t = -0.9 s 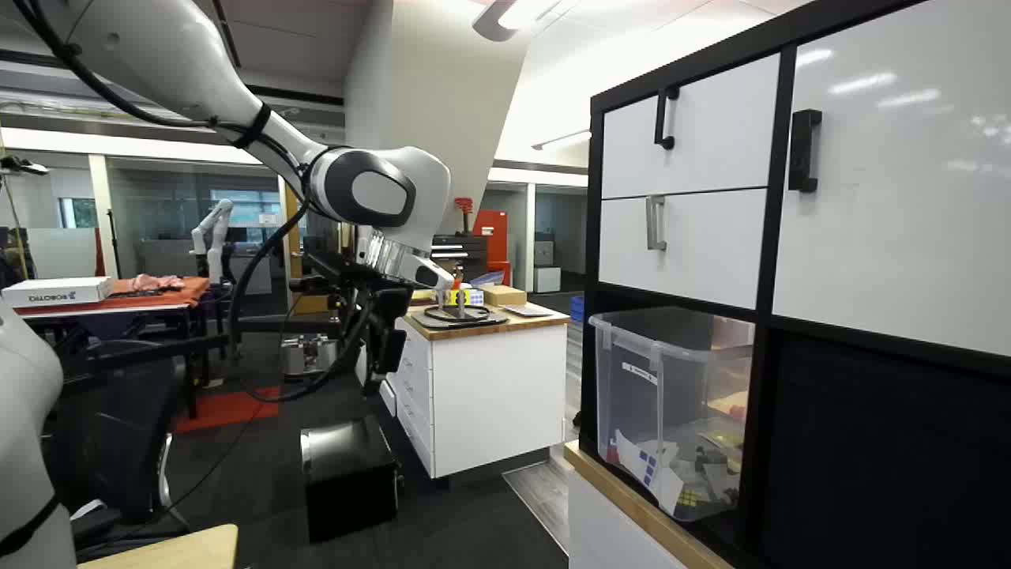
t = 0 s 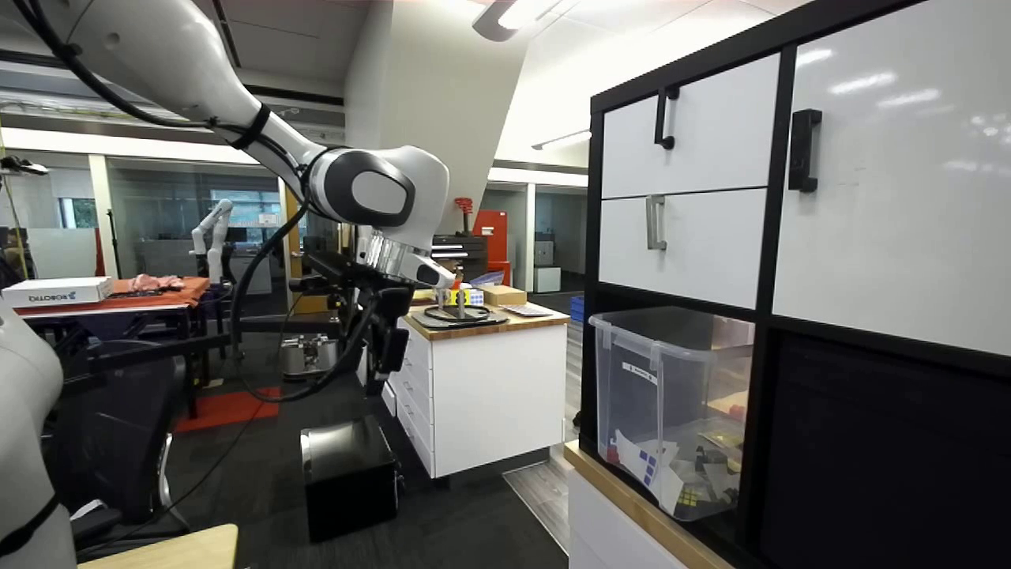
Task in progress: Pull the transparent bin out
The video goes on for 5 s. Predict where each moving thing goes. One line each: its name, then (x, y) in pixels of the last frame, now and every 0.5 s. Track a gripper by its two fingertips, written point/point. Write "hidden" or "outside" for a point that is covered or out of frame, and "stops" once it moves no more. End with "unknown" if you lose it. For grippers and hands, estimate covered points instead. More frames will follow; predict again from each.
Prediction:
gripper: (375, 393)/(353, 371) (413, 385)/(386, 368) (470, 366)/(436, 359) (523, 349)/(482, 351) (540, 346)/(498, 349) (540, 346)/(498, 349) (545, 344)/(501, 350) (559, 335)/(516, 345) (593, 334)/(550, 346) (616, 323)/(572, 338) (628, 310)/(585, 331)

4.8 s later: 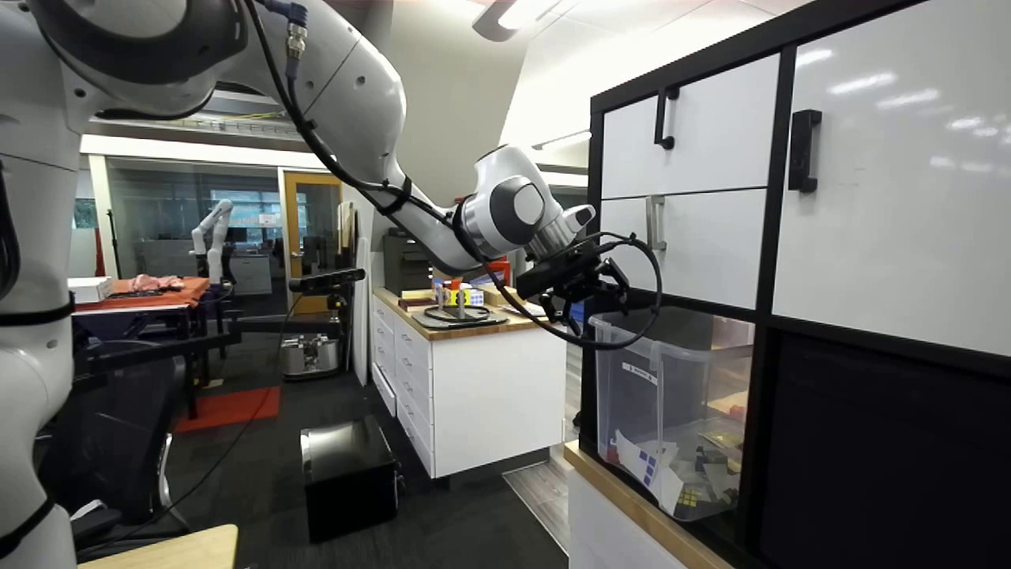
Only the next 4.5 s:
transparent plastic bin: (676, 406) (676, 406) (676, 406) (676, 406) (672, 407) (662, 412) (654, 416) stops
gripper: (624, 314)/(581, 332) (631, 314)/(589, 337) (631, 327)/(590, 351) (624, 332)/(602, 346) (618, 332)/(601, 344) (597, 335)/(582, 347) (577, 340)/(561, 353) (580, 315)/(546, 343) (577, 311)/(532, 339) (575, 305)/(525, 321)

